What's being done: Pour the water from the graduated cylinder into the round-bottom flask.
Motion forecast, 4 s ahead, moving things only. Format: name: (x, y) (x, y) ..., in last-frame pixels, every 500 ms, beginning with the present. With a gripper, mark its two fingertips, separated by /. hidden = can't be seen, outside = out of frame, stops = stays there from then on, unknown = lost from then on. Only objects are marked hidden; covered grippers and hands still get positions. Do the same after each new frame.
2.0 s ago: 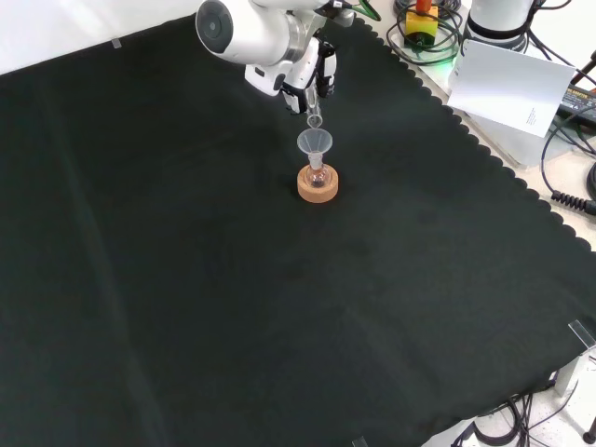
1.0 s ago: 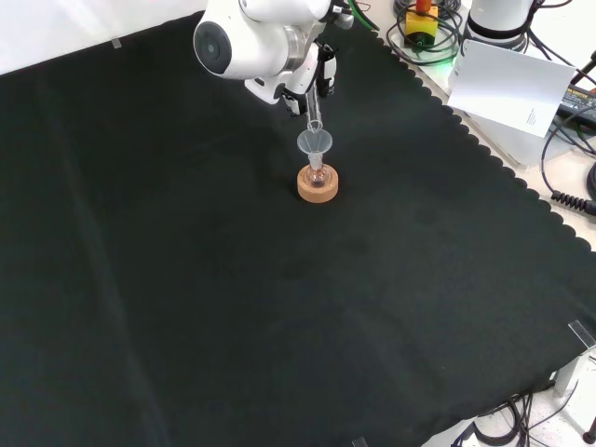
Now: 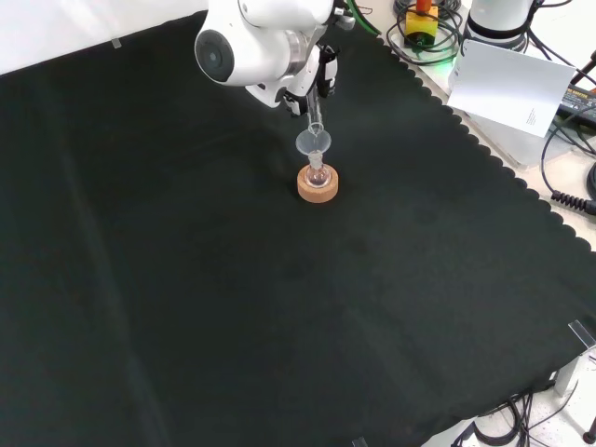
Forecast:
clear graduated cylinder: (314, 101) (317, 103) (316, 103) (315, 102) (315, 102) (315, 102) (308, 88) (300, 76) (298, 75)
white and black robot gripper: (304, 101)/(324, 93) (306, 103)/(327, 96) (306, 102)/(327, 95) (304, 100)/(325, 92) (304, 100)/(325, 92) (304, 100)/(325, 92) (298, 90)/(318, 82) (292, 80)/(311, 73) (289, 82)/(309, 76)

